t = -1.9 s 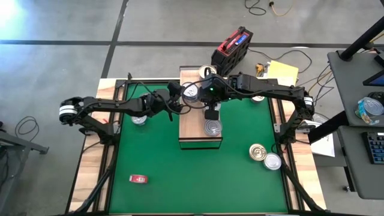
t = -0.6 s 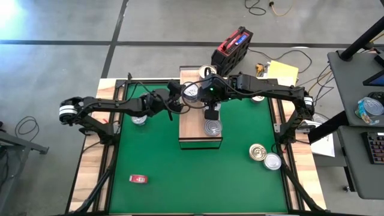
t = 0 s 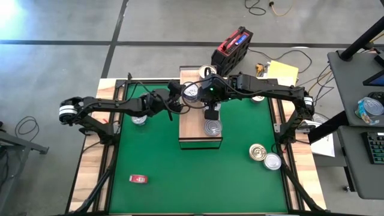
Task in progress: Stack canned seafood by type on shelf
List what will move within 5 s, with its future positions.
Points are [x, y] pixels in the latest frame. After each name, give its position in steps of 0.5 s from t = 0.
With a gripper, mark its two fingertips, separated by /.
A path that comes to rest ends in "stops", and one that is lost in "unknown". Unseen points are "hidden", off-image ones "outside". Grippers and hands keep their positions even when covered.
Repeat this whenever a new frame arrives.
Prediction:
robot's right gripper: [201, 101]/[201, 101] [200, 101]/[200, 101] [190, 99]/[190, 99] [187, 98]/[187, 98] [187, 96]/[187, 96] stops

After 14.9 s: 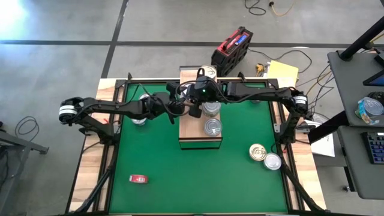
robot's left gripper: [187, 88]/[186, 97] [187, 88]/[186, 97] [186, 88]/[186, 97] [187, 87]/[187, 97] [187, 87]/[187, 97] [187, 88]/[187, 97] [185, 88]/[184, 97] [176, 84]/[178, 94] [163, 94]/[165, 106] [163, 97]/[167, 108] [165, 101]/[169, 111]
robot's right gripper: [186, 97]/[186, 97] [186, 97]/[186, 97] [185, 97]/[185, 97] [183, 100]/[183, 100] [185, 97]/[185, 97] [185, 97]/[185, 97] [185, 97]/[185, 97] [191, 97]/[191, 97] [208, 97]/[208, 97] [230, 105]/[230, 105] [241, 107]/[241, 107]

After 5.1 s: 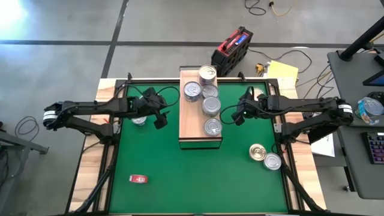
gold-lidded can: [257, 95] [257, 95] [257, 95] [257, 95] hidden hidden hidden hidden hidden hidden [251, 123]
robot's left gripper: [165, 100]/[169, 111] [168, 99]/[172, 109] [171, 107]/[175, 117] [164, 96]/[170, 106] stops
robot's right gripper: [242, 108]/[242, 108] [248, 113]/[248, 113] [249, 113]/[250, 113] [258, 100]/[258, 100] [257, 91]/[257, 91] [257, 95]/[257, 95] [256, 98]/[256, 98] [252, 104]/[252, 104] [246, 111]/[246, 111] [244, 120]/[244, 120] [251, 125]/[251, 125]

